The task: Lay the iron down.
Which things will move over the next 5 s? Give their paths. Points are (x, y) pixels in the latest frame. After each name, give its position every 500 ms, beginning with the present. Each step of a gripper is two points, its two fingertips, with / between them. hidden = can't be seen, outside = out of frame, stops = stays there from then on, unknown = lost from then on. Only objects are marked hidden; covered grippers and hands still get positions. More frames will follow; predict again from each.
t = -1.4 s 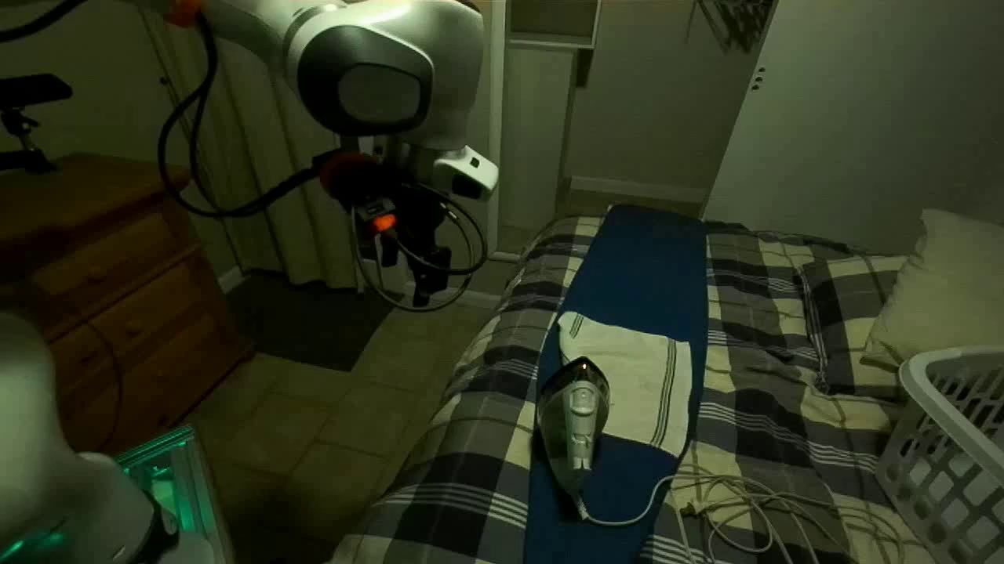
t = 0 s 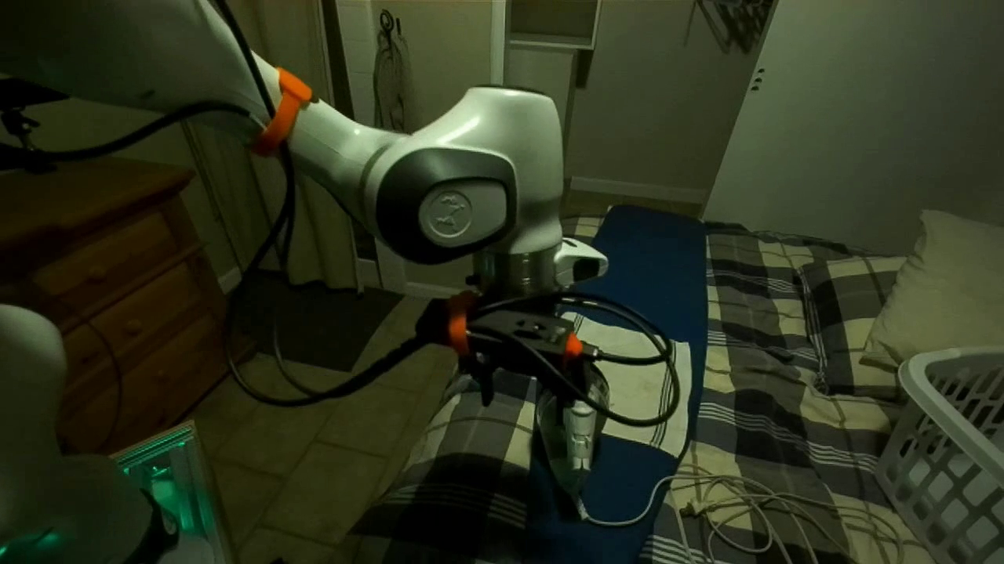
white steam iron: (574, 428) (574, 428) (574, 428) (574, 428) (575, 429) (577, 430) (580, 432) (616, 469) (632, 480) (642, 472) (638, 463)
gripper: (560, 420)/(493, 403) (574, 428)/(509, 411) (598, 462)/(532, 443) (611, 459)/(548, 446) (615, 456)/(557, 443) (598, 460)/(569, 453) (603, 453)/(578, 447) (639, 453)/(612, 446) (656, 465)/(630, 458) (669, 449)/(644, 443) (658, 434)/(635, 429)

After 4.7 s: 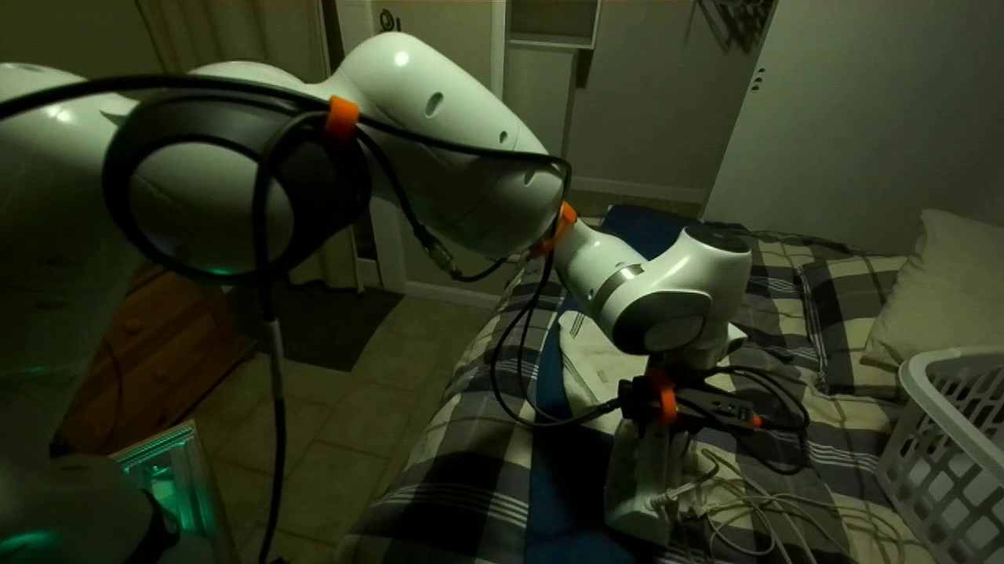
white steam iron: (645, 468) (637, 462) (635, 461) (623, 453) (599, 436) (578, 433) (568, 436) (567, 439) (571, 448) stops
gripper: (667, 443)/(643, 437) (657, 432)/(634, 427) (655, 434)/(632, 428) (636, 427)/(614, 423) (608, 411)/(588, 407) (586, 408)/(567, 403) (575, 409)/(557, 405) (573, 411)/(554, 407) (587, 425)/(566, 420) (614, 410)/(573, 405) (611, 356)/(557, 353)

